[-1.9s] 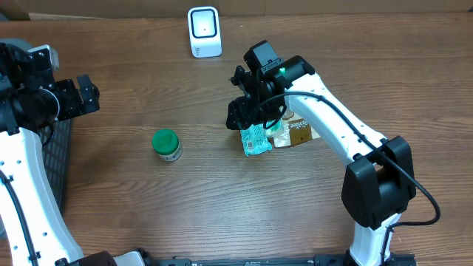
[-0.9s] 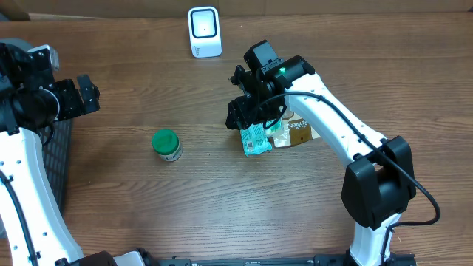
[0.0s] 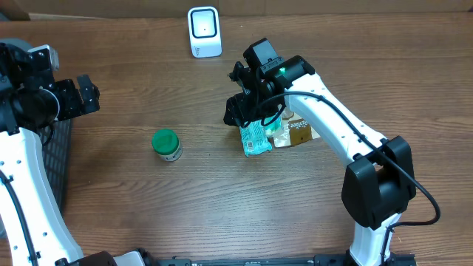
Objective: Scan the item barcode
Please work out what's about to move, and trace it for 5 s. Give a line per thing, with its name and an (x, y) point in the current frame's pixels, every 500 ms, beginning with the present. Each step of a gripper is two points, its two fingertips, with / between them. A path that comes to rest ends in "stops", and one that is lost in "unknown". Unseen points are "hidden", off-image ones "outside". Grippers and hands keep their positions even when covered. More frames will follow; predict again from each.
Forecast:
robot's right gripper: (228, 122)/(245, 116) (222, 110)/(238, 106) (194, 132)/(212, 125) (196, 130)/(215, 124) (196, 130)/(215, 124) (196, 131)/(216, 124) (197, 131)/(216, 125) (197, 131)/(216, 125) (197, 127)/(218, 119) (163, 144)/(185, 115) (160, 153)/(178, 123)

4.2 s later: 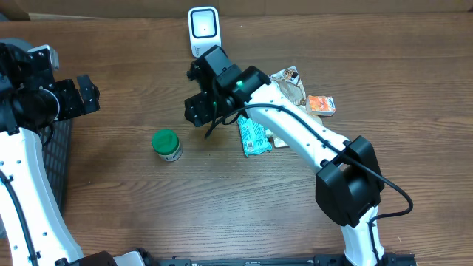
small jar with green lid: (167, 145) (167, 145) (167, 145) hidden hidden (221, 109) (221, 109) (221, 109) (220, 110) (209, 92) (206, 27)
robot's right gripper: (187, 118)/(208, 107) (157, 151)/(176, 120) (160, 154)/(177, 126) (163, 147)/(175, 131) (199, 114)/(218, 110) (205, 114)/(236, 111) (201, 99)/(235, 94) (209, 103)/(233, 102) (209, 107)/(227, 102) (203, 93)/(214, 78) (200, 34)/(214, 16)

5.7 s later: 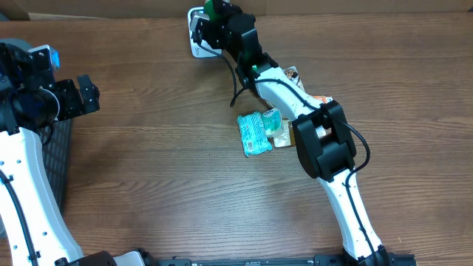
small jar with green lid: (212, 7) (211, 8) (205, 13) (249, 69) (302, 108) (350, 125) (344, 130) stops
robot's right gripper: (208, 20)/(214, 2) (204, 24)/(209, 6) (198, 23)/(211, 5) (227, 81)/(243, 70) (300, 90)/(319, 87) (340, 108)/(360, 112) (324, 111)/(357, 117) (339, 95)/(378, 103) (345, 115)/(385, 120) (349, 108)/(391, 108) (353, 139)/(397, 132)

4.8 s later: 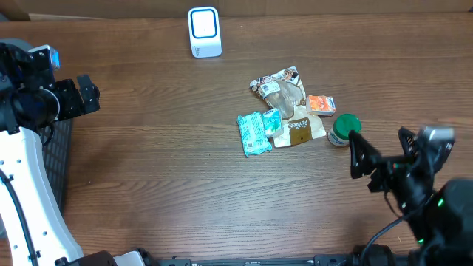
robot's left gripper: (57, 103)/(98, 91) (57, 103)/(98, 91) (57, 103)/(98, 91) (57, 103)/(98, 91) (54, 108)/(96, 96) (78, 101)/(120, 95) (92, 129)/(137, 126) (112, 147)/(153, 149) (91, 167)/(129, 153) (104, 162)/(142, 152) (104, 162)/(142, 152)
robot's right gripper: (353, 134)/(397, 129) (345, 142)/(388, 133) (333, 150)/(371, 144) stops

